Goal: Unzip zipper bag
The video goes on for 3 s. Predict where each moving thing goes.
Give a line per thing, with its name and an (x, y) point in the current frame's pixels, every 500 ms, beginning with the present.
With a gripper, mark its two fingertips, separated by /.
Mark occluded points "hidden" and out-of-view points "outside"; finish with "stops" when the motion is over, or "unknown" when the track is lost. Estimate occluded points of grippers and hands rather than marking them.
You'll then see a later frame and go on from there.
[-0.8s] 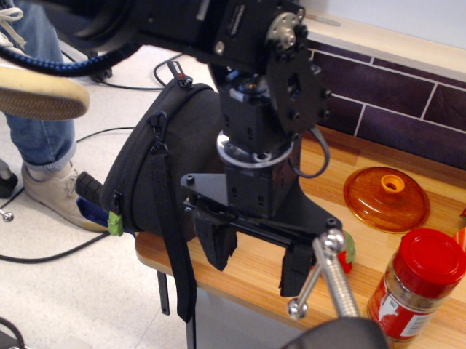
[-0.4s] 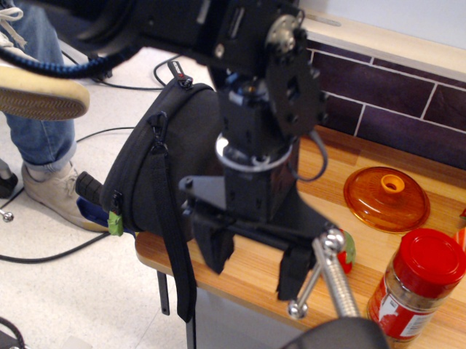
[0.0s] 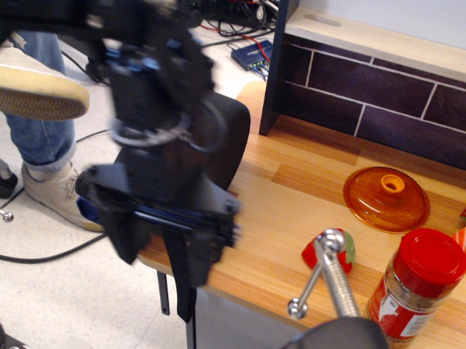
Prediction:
green-taped zipper pull: hidden hidden (116, 220) (117, 221) (125, 222) (131, 181) (122, 175)
black robot gripper: (129, 262)/(197, 286) (77, 232)/(132, 254) (75, 224)/(124, 246) (89, 226)/(120, 240) (104, 232)/(114, 236) (121, 178)/(131, 180) (164, 92)/(173, 94)

